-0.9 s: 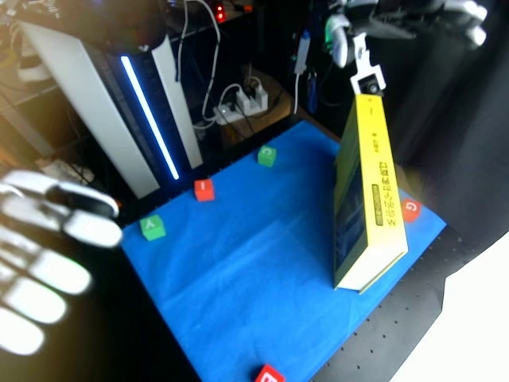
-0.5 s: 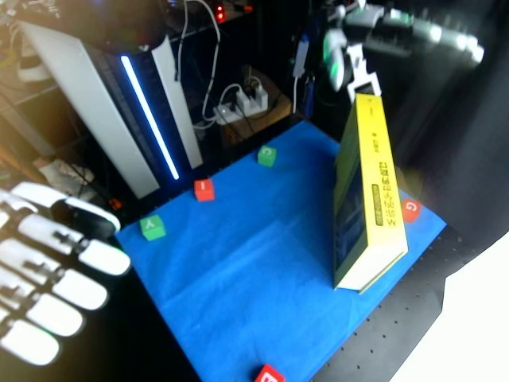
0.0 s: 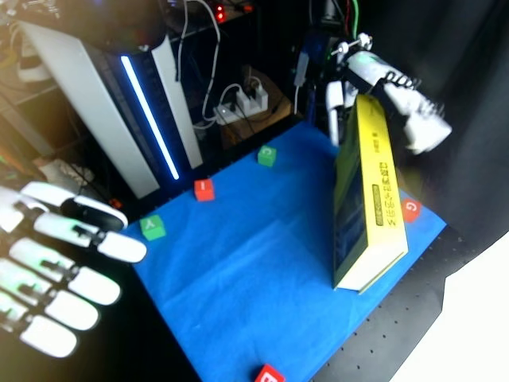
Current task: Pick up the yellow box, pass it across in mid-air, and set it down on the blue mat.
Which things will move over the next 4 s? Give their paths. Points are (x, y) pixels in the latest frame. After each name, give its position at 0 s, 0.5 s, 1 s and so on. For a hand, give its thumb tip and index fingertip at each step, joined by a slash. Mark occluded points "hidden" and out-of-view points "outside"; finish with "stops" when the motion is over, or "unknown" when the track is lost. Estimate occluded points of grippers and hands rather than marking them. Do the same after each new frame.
yellow box: (367, 199) (321, 198) (275, 197) (267, 214) (259, 231) (251, 247) (234, 251) (217, 255) (204, 258)
left robot hand: (124, 224)/(145, 252) (145, 193)/(173, 198) (165, 162)/(202, 143) (170, 180)/(209, 177) (175, 198)/(216, 211) (180, 216)/(223, 245) (163, 228)/(203, 269) (146, 240)/(182, 293) (132, 249)/(166, 313)
right robot hand: (336, 144)/(414, 150) (320, 133)/(371, 149) (305, 121)/(327, 148) (303, 118)/(353, 142) (302, 116)/(378, 136) (301, 113)/(404, 130) (315, 111)/(422, 114) (330, 110)/(441, 97) (342, 108)/(456, 84)

